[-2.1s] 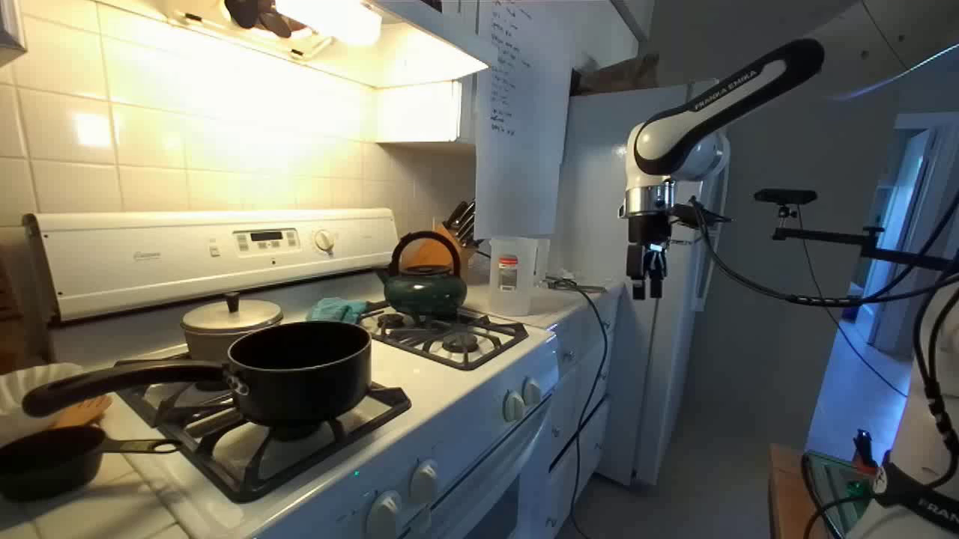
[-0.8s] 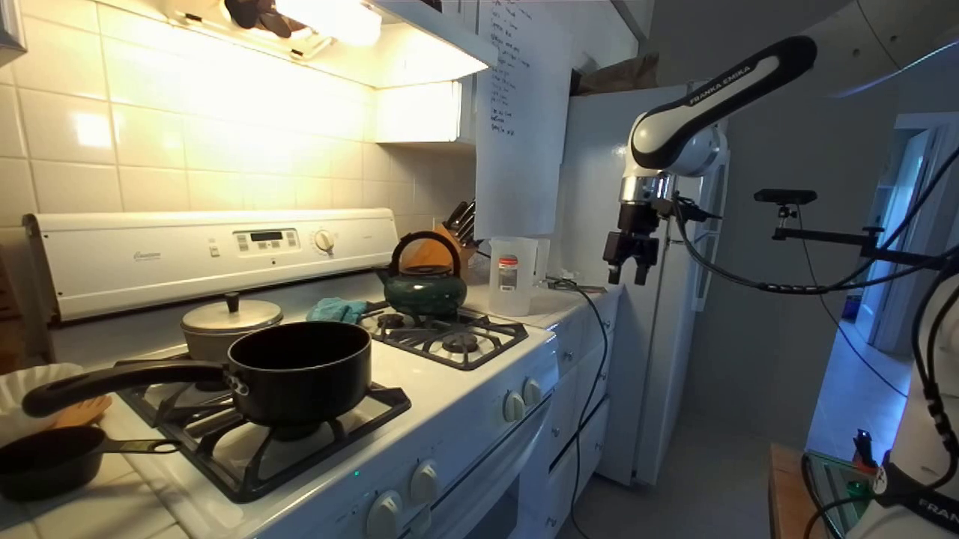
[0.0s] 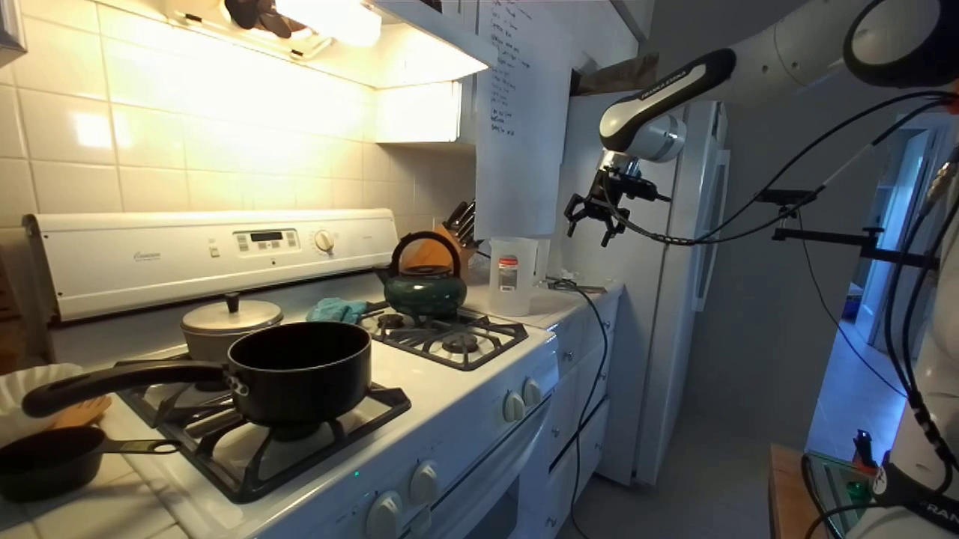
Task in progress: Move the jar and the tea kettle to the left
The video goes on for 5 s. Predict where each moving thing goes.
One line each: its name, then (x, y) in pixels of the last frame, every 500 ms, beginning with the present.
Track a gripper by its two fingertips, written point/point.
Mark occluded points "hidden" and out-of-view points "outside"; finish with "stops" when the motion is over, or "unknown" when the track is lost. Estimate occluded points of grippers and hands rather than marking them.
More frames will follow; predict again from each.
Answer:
clear plastic jar with red label: (512, 275) (512, 275) (512, 275) (512, 275) (512, 275) (512, 275) (512, 275) (512, 275) (512, 274) (514, 274) (547, 265)
gripper: (604, 245)/(572, 236) (587, 234)/(558, 221) (587, 235)/(558, 222) (577, 238)/(554, 224) (566, 245)/(547, 233) (554, 239)/(536, 228) (555, 240)/(536, 231) (550, 252)/(535, 244) (542, 251)/(536, 248) (544, 251)/(538, 248) (576, 242)/(572, 239)

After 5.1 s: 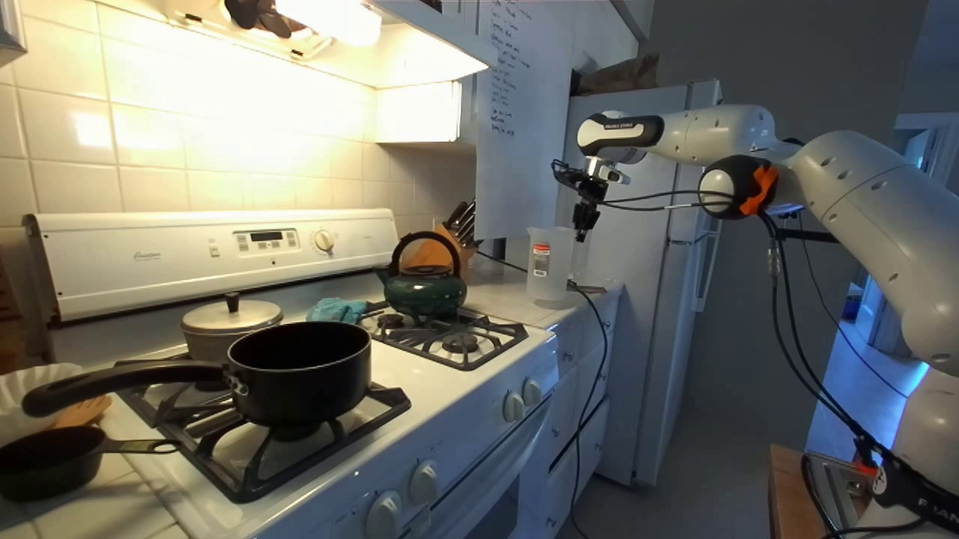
gripper: (581, 241)/(577, 238) (590, 241)/(590, 238) (585, 248)/(587, 246) (591, 249)/(593, 247) (588, 249)/(593, 244) (586, 224)/(592, 215) (567, 205)/(563, 194) (537, 218)/(521, 206) (525, 231)/(504, 221) (520, 235)/(494, 225) (507, 235)/(475, 225)

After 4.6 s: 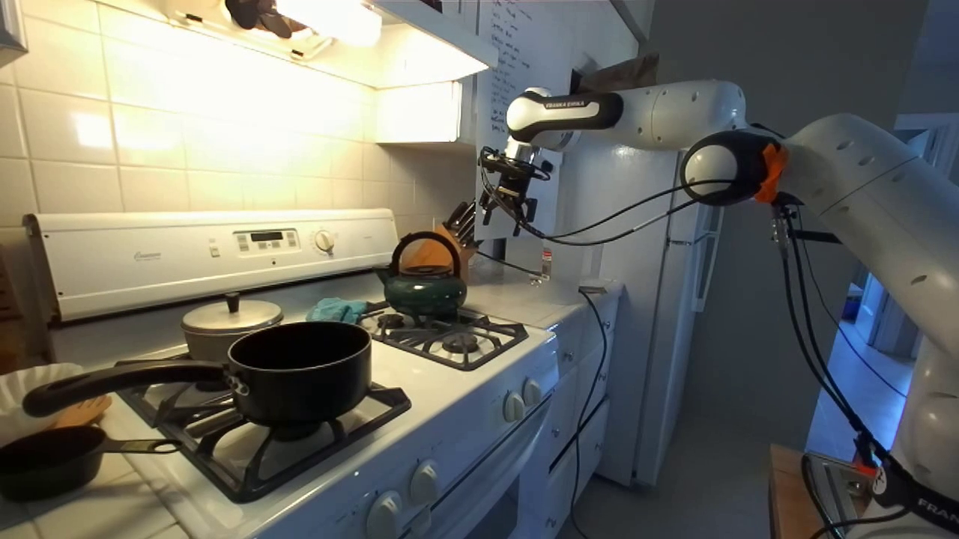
gripper: (516, 235)/(489, 225) (505, 235)/(473, 225) (499, 234)/(468, 226) (494, 232)/(469, 228) (484, 231)/(470, 229) (482, 233)/(475, 232) (483, 233)/(477, 233) (478, 225)/(477, 233) (450, 221)/(449, 235) (436, 228)/(434, 240) (433, 236)/(431, 244)

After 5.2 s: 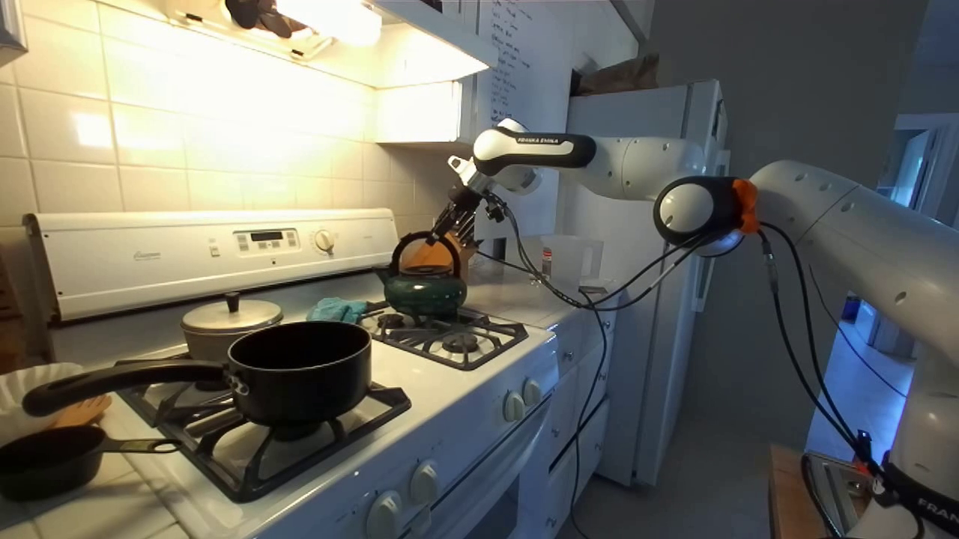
dark green tea kettle: (426, 284) (426, 284) (426, 284) (425, 279) (426, 266) (436, 257) (448, 259) (460, 253) (458, 258) (447, 267) (431, 278)
gripper: (433, 239)/(431, 245) (432, 240)/(431, 244) (431, 240)/(431, 243) (433, 237)/(431, 240) (436, 225)/(434, 227) (447, 215)/(444, 218) (457, 219)/(453, 221) (469, 210)/(463, 212) (465, 209)/(459, 211) (454, 236)/(448, 238) (429, 231)/(421, 235)

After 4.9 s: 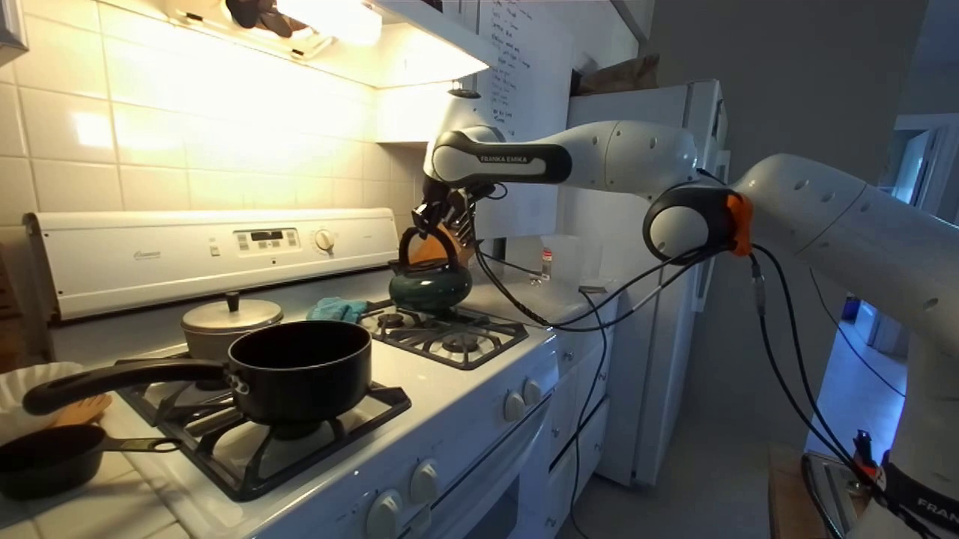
dark green tea kettle: (430, 279) (433, 276) (446, 274) (441, 278) (443, 284) (462, 281) (489, 270) (520, 270) (538, 274) (546, 275) (547, 275)
gripper: (433, 232)/(426, 237) (432, 228)/(423, 232) (450, 227)/(440, 231) (442, 228)/(432, 232) (447, 237)/(436, 241) (473, 238)/(462, 240) (504, 226)/(495, 227) (532, 224)/(523, 225) (548, 229)/(539, 231) (554, 232)/(546, 234) (555, 230)/(547, 232)

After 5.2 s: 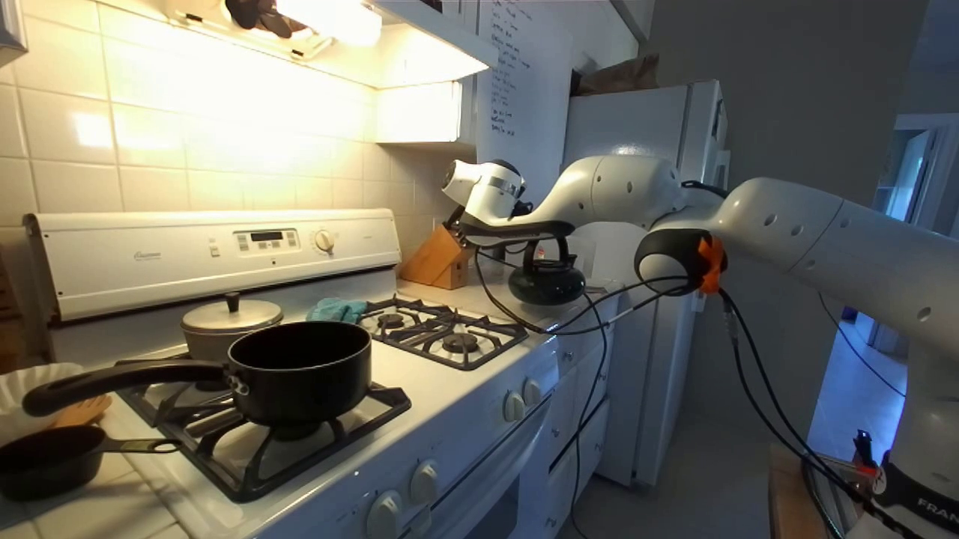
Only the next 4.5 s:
gripper: (554, 232)/(546, 233) (551, 237)/(543, 238) (550, 239)/(543, 240) (550, 243)/(542, 244) (561, 207)/(541, 209) (537, 191)/(510, 193) (483, 185)/(451, 186) (436, 196)/(402, 195) (413, 219)/(381, 216) (378, 241)/(349, 235)

